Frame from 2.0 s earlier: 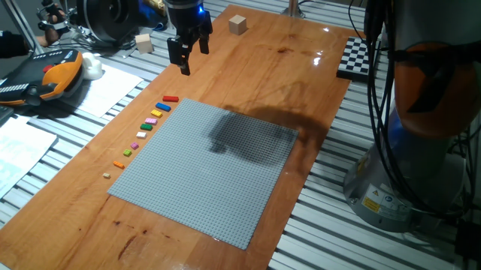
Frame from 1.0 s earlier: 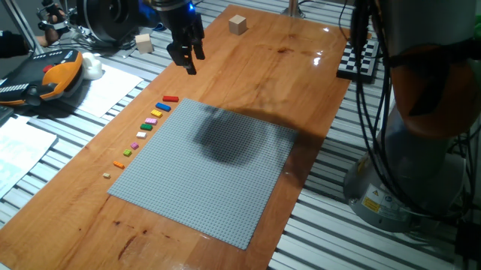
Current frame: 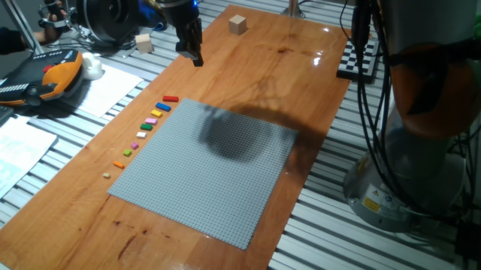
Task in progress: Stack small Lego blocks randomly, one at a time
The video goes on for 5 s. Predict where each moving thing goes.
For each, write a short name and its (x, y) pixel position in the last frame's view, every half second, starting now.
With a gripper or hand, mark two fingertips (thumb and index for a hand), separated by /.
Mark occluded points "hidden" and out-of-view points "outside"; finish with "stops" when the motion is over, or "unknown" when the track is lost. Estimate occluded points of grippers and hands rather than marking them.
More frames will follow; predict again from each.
human hand: (54, 16)/(60, 4) (54, 16)/(60, 4) (54, 16)/(60, 4) (54, 16)/(60, 4) (54, 16)/(60, 4) (54, 16)/(60, 4) (53, 16)/(60, 4) (50, 14)/(58, 3) (46, 10)/(55, 2) (41, 7)/(53, 2) outside

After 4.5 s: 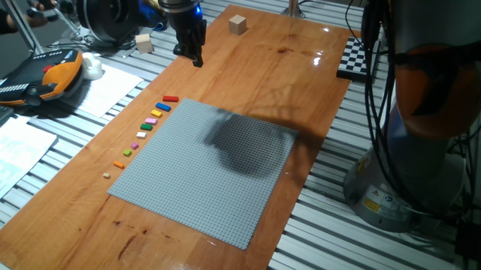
human hand: (41, 7)/(53, 2) outside outside outside outside outside outside (23, 8)/(34, 2) (25, 10)/(35, 2) (31, 11)/(41, 5) (33, 13)/(43, 7)
gripper: (198, 64)/(198, 64) (198, 64)/(198, 64) (197, 63)/(198, 63) (190, 57)/(195, 51) (178, 67)/(182, 62) (167, 66)/(167, 66) (163, 68)/(165, 65) (156, 84)/(162, 74) (159, 92)/(164, 81) (164, 98)/(169, 87) (166, 99)/(170, 92)

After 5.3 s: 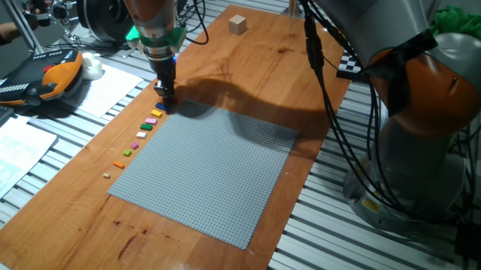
red Lego brick: (171, 99) (171, 100) (174, 92) (182, 96) (185, 104) (187, 109) (188, 114) stops
gripper: (168, 100)/(170, 94) (168, 99)/(170, 95) (171, 93)/(173, 90) (178, 93)/(181, 90) (182, 103)/(185, 100) (184, 110)/(187, 107) stops

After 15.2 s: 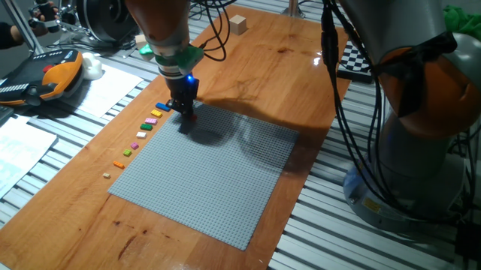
human hand: (43, 19)/(54, 11) (44, 19)/(55, 11) (44, 19)/(55, 11) (43, 18)/(54, 10) (42, 17)/(52, 9) (40, 15)/(50, 7) (40, 16)/(50, 8) (40, 17)/(51, 9) (38, 15)/(48, 7) (34, 13)/(45, 6) (31, 11)/(41, 4)
gripper: (189, 116)/(191, 114) (188, 116)/(191, 113) (188, 116)/(190, 114) (188, 117)/(191, 114) (186, 120)/(195, 110) (183, 114)/(190, 106) (186, 112)/(187, 111) (186, 115)/(186, 115) (186, 111)/(186, 111) (186, 111)/(186, 111) (175, 104)/(176, 103)

